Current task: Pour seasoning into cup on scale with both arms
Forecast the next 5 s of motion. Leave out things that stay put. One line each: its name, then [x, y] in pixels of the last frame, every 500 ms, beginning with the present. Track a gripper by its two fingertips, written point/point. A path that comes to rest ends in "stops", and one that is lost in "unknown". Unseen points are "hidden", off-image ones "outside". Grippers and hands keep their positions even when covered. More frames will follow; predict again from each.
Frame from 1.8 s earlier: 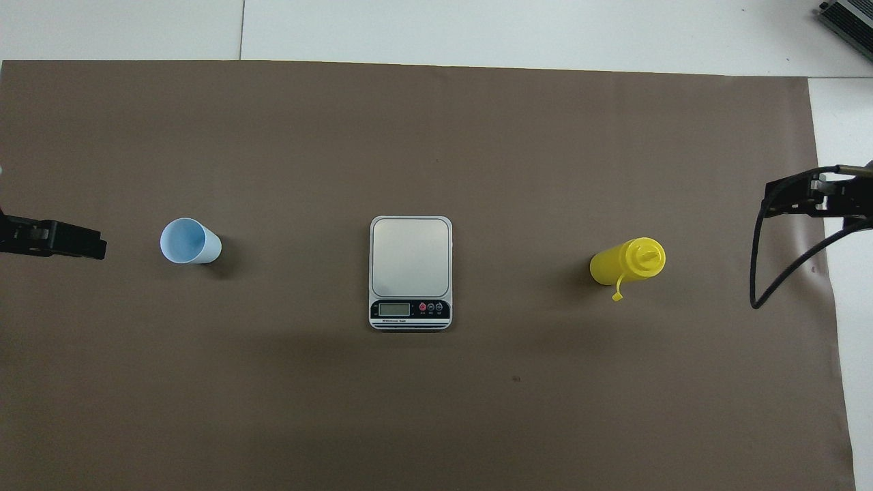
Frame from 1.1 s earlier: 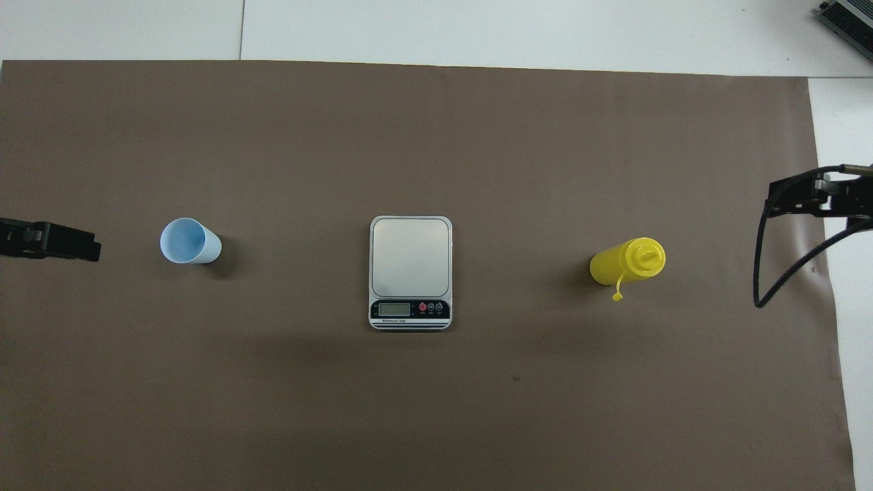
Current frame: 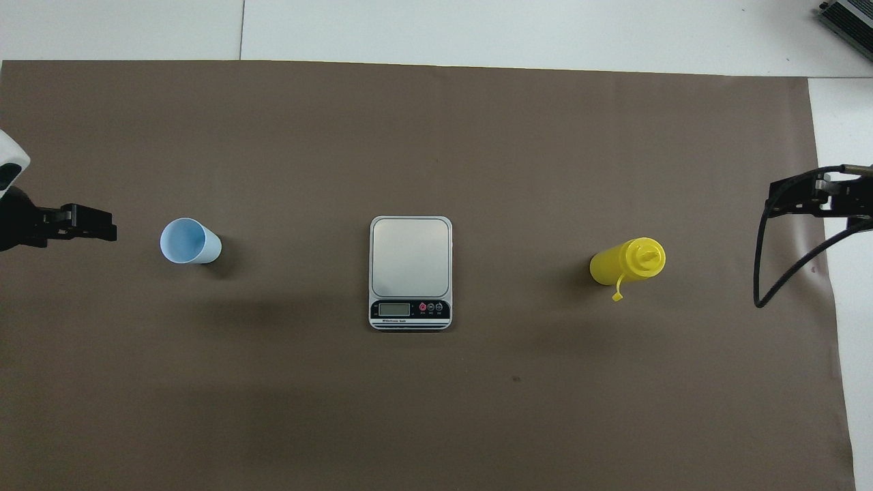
light blue cup: [190, 241] [190, 241] [190, 241] [190, 241] [189, 237] [181, 208] [243, 197] [345, 203] [382, 214] [405, 223] [406, 228]
robot's left gripper: [107, 231]/[40, 238] [151, 226]/[96, 242] [176, 236]/[127, 255] [184, 239]/[139, 258] [172, 247]/[168, 249] [147, 219]/[144, 219] [229, 206]/[227, 207] [337, 213]/[334, 215] [387, 230]/[385, 231] stops
robot's right gripper: [850, 222]/[772, 208] [850, 222]/[772, 208] [847, 223]/[769, 209] [848, 223]/[770, 209] [849, 224]/[771, 210] [834, 231]/[755, 220] [821, 234]/[742, 225] [824, 241]/[744, 231] [825, 247]/[745, 238] [831, 253]/[751, 242] [834, 256]/[753, 245]

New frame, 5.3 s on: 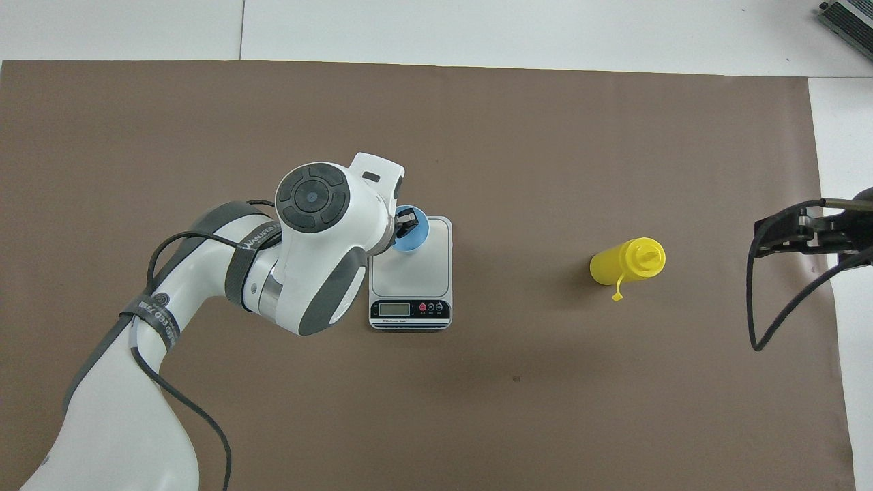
robot's left gripper: [390, 237]/[388, 238] [402, 227]/[368, 244] [342, 191]/[289, 215] [252, 196]/[191, 209] [171, 213]/[104, 216] [125, 225]/[53, 223] [121, 235]/[48, 233] stops
robot's right gripper: [840, 260]/[759, 248] [840, 260]/[759, 248] [843, 260]/[762, 252] [801, 245]/[736, 262] [768, 241]/[727, 277] [730, 246]/[707, 294] [695, 248]/[683, 296] [653, 241]/[641, 287] [628, 237]/[614, 282] [621, 242]/[612, 272] [622, 228]/[613, 260]

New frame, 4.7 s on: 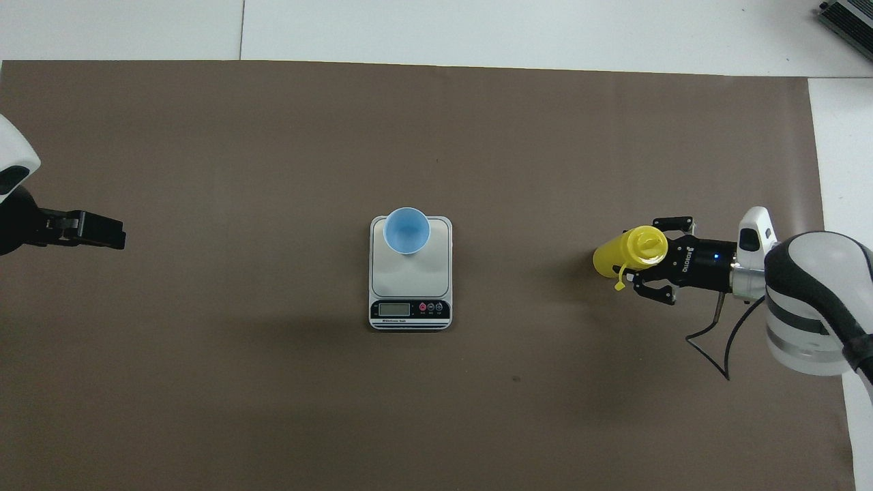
yellow squeeze bottle: [630, 252] [623, 240] [558, 221] [537, 212] [522, 205] [518, 202] [519, 197] [500, 194] [499, 191] [494, 195] [491, 196]
robot's right gripper: [624, 235]/[615, 266] [607, 218]/[598, 247] [559, 204]/[549, 234] [546, 204]/[534, 235] [550, 185]/[539, 217] [530, 188]/[526, 220] [499, 166]/[511, 197] [488, 176]/[500, 206] [490, 175]/[502, 206] [486, 178]/[497, 208] [488, 184]/[500, 213]

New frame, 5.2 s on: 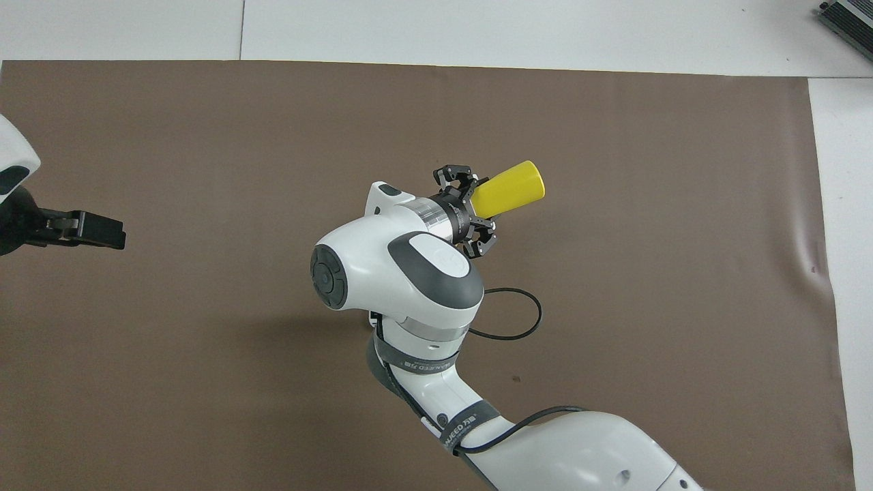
yellow squeeze bottle: [491, 196] [492, 203] [491, 201] [494, 206] [499, 215] [522, 221] [577, 237] [607, 246] [666, 241] [675, 286] [679, 302]
robot's right gripper: [487, 185]/[499, 214] [487, 185]/[499, 214] [486, 182]/[498, 212] [487, 186]/[497, 217] [502, 199]/[507, 231] [551, 202]/[547, 237] [594, 222]/[582, 256] [637, 231]/[618, 262] [682, 238]/[663, 266] [677, 272]/[662, 299] [674, 288]/[660, 312]

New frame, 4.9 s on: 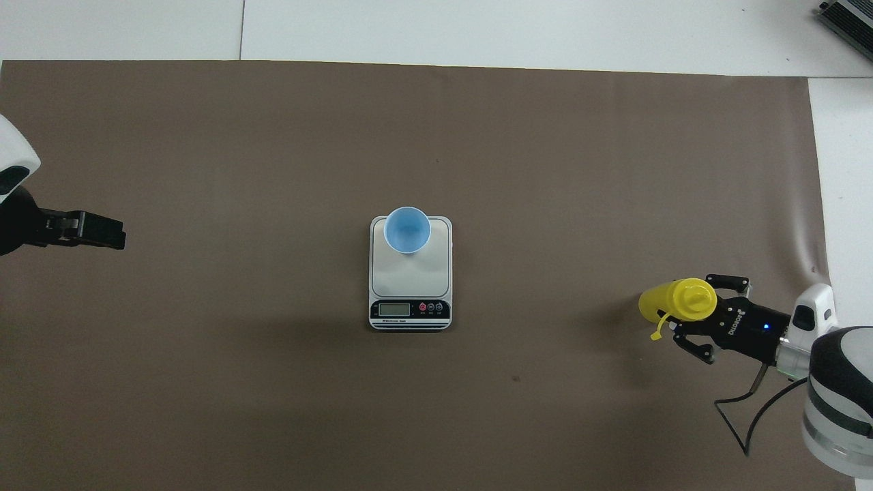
robot's right gripper: [675, 288]/[660, 314] [686, 280]/[662, 323] [702, 282]/[676, 325] [720, 297]/[700, 343] [781, 284]/[765, 335] [854, 269]/[822, 317] outside/[816, 280] [852, 262]/[779, 262] [832, 265]/[757, 260] [821, 265]/[745, 260] [818, 265]/[742, 259]

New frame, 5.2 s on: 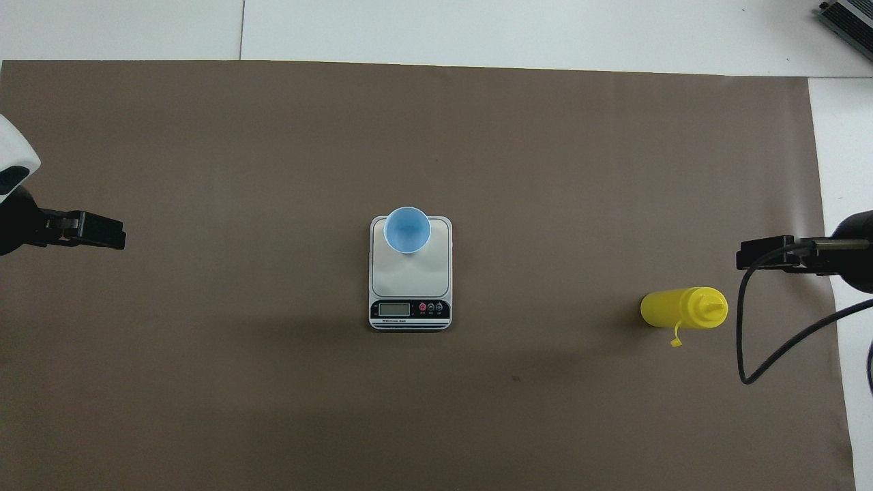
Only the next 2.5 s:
robot's right gripper: [818, 265]/[742, 259] [818, 265]/[743, 259] [821, 263]/[745, 257] [824, 235]/[747, 226] [785, 237]/[710, 226] [787, 237]/[712, 226]

